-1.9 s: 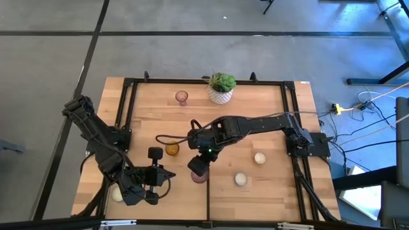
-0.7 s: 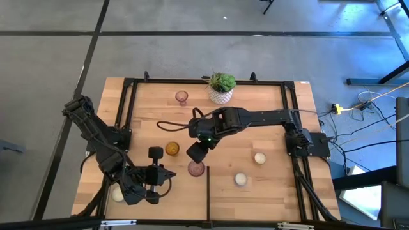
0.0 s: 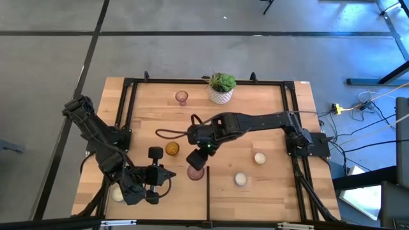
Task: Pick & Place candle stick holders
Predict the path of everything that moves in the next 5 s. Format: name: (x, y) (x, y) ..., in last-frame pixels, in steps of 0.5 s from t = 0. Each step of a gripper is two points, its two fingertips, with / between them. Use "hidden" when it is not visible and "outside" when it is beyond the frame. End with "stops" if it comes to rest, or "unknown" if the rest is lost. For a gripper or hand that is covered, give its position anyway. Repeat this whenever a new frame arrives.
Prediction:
robot's left gripper: (176, 174)/(176, 175) (175, 174)/(175, 174) (177, 165)/(177, 166) (177, 152)/(177, 152) (178, 166)/(178, 166) (188, 158)/(190, 163) (192, 162)/(197, 168) (189, 165)/(194, 171) (188, 164)/(192, 168) (186, 171)/(186, 171) (172, 178)/(172, 179)
robot's right gripper: (196, 161)/(199, 157) (196, 160)/(199, 156) (201, 151)/(204, 147) (221, 150)/(225, 145) (226, 161)/(229, 155) (247, 161)/(250, 155) stops

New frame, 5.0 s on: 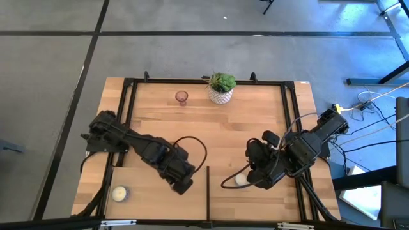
pink glass candle holder: hidden hidden hidden hidden hidden hidden (118, 173) (115, 176) (115, 176) (121, 180) (132, 186)
robot's left gripper: (172, 178)/(172, 179) (159, 184)/(160, 185) (152, 190)/(153, 190) (136, 181)/(137, 181) (128, 169)/(129, 169) (120, 167)/(121, 167) (112, 169)/(112, 170) (110, 172)/(111, 173) (110, 172)/(111, 173) (112, 170)/(113, 171) (127, 177)/(128, 178)
robot's right gripper: (248, 161)/(250, 154) (247, 161)/(250, 155) (244, 161)/(246, 155) (243, 160)/(245, 154) (243, 158)/(245, 152) (236, 152)/(240, 146) (234, 146)/(238, 141) (233, 145)/(237, 140) stops

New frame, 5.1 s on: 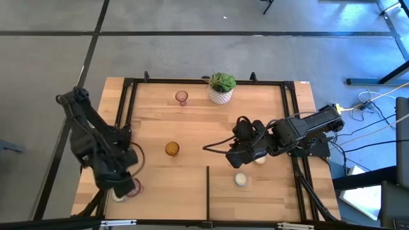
pink glass candle holder: (134, 187) (122, 207) (109, 213) (107, 213) (108, 215) (108, 212) stops
robot's left gripper: (131, 183)/(131, 183) (121, 203)/(122, 204) (104, 209)/(105, 209) (103, 207)/(103, 208) (104, 210)/(104, 211) (105, 207)/(106, 208) (105, 205)/(106, 207) (105, 206)/(106, 207) (107, 208)/(108, 209) (106, 207)/(106, 208) (105, 203)/(106, 206)
robot's right gripper: (230, 145)/(234, 141) (227, 148)/(231, 143) (225, 148)/(229, 143) stops

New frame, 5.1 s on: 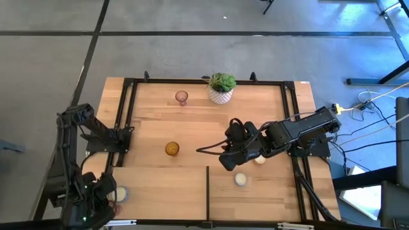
robot's left gripper: (104, 202)/(106, 206) (103, 201)/(106, 206) (101, 196)/(104, 202) (116, 185)/(119, 191) (149, 133)/(152, 139) (162, 107)/(167, 111) (172, 110)/(178, 114) (172, 104)/(178, 108) (181, 100)/(187, 104) (184, 101)/(189, 106) (185, 103)/(190, 108)
robot's right gripper: (222, 147)/(226, 142) (222, 146)/(226, 141) (222, 145)/(226, 140) (222, 145)/(226, 140) (223, 147)/(227, 141) (231, 161)/(231, 153) (230, 152)/(229, 145) (234, 154)/(235, 147) (259, 145)/(262, 142) (266, 154)/(270, 152) (260, 153)/(266, 149)

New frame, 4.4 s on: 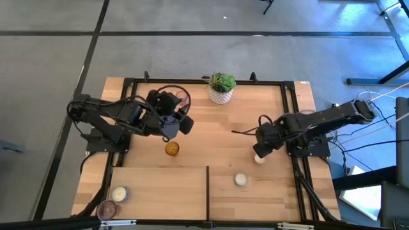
robot's right gripper: (264, 151)/(268, 148) (262, 153)/(267, 149) (262, 155)/(268, 151) (263, 159)/(268, 155) stops

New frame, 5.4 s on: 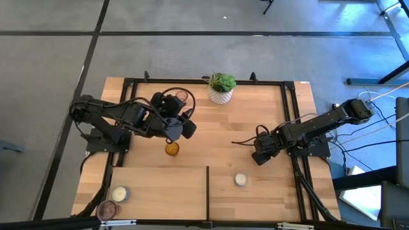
peach holder with white candle: hidden hidden hidden (243, 141) (221, 146) (205, 156) (203, 150) (205, 151) stops
robot's left gripper: (186, 104)/(192, 109) (186, 104)/(192, 109) (186, 104)/(192, 109) (186, 110)/(191, 115) (168, 137)/(173, 142) (158, 158)/(163, 161) (168, 155)/(175, 158) (195, 150)/(202, 153) (203, 149)/(209, 150) (204, 145)/(209, 147) (201, 154)/(205, 156)
robot's right gripper: (263, 158)/(266, 156) (263, 158)/(266, 157) (267, 156)/(267, 156) (248, 130)/(248, 130) (221, 142)/(221, 142) (208, 147)/(208, 147) (208, 142)/(208, 142) (211, 143)/(211, 143) (211, 143)/(211, 143) (211, 142)/(211, 142) (210, 147)/(212, 145)

